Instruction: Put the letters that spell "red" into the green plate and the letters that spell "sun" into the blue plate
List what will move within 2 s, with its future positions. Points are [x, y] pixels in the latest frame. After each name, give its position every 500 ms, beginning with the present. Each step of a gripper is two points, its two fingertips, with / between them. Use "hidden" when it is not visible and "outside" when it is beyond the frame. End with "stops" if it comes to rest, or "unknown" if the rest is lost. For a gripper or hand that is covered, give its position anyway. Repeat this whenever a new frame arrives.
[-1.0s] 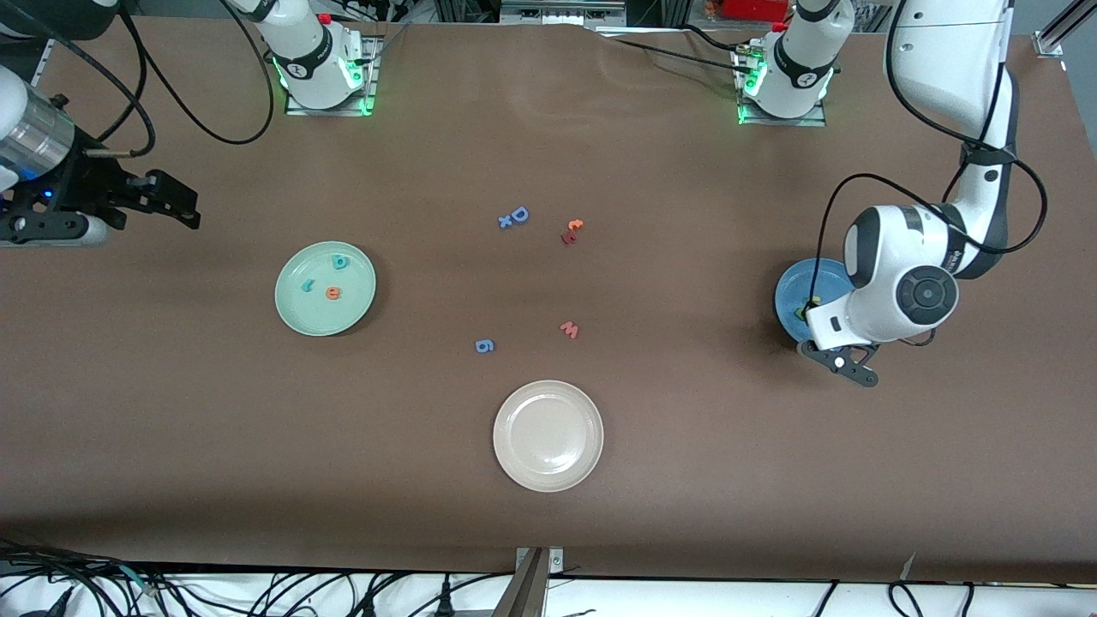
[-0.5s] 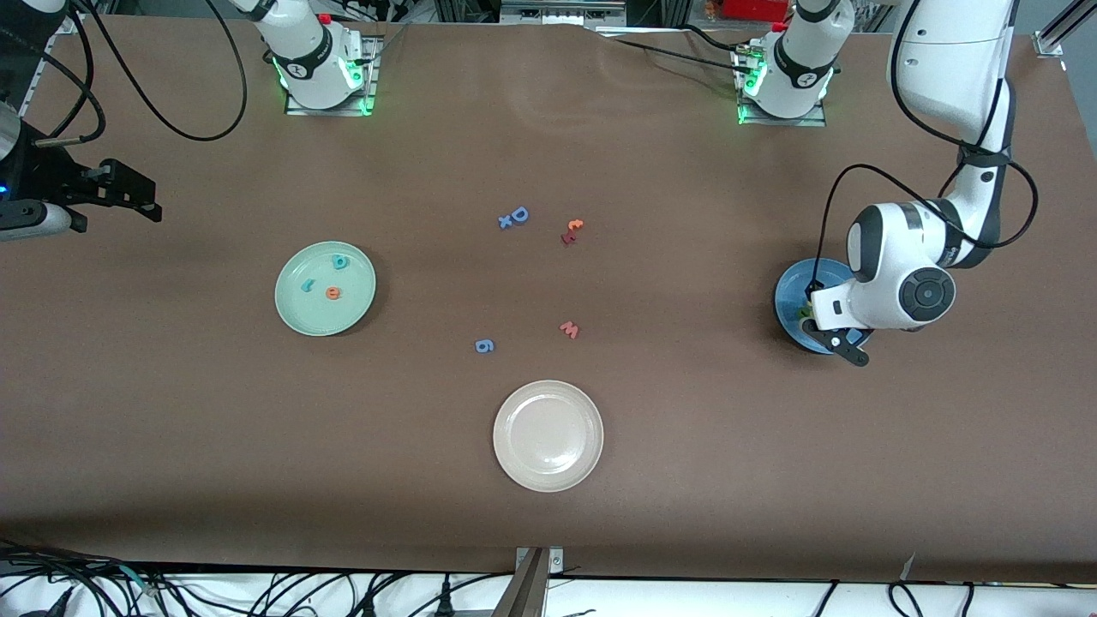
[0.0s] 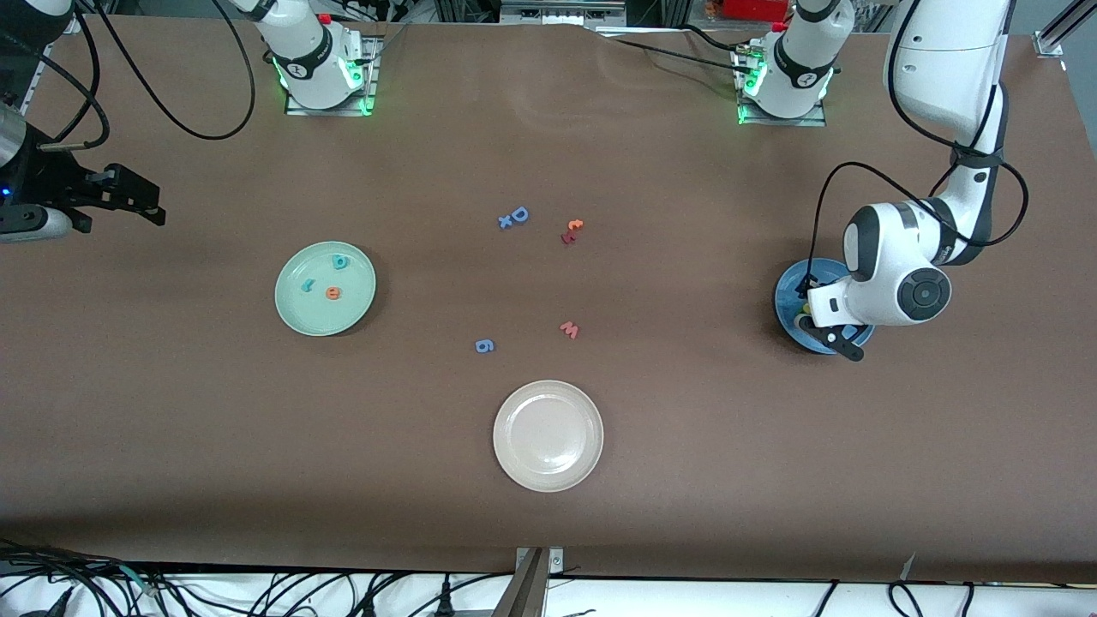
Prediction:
robot's left gripper: [798, 291]/[820, 304] [812, 301]/[853, 326] [865, 288]/[918, 311] [849, 280]/[908, 292] [855, 279]/[913, 290]
robot's right gripper: [95, 227]/[162, 221] [95, 239]/[161, 233] [81, 240]/[147, 236] stops

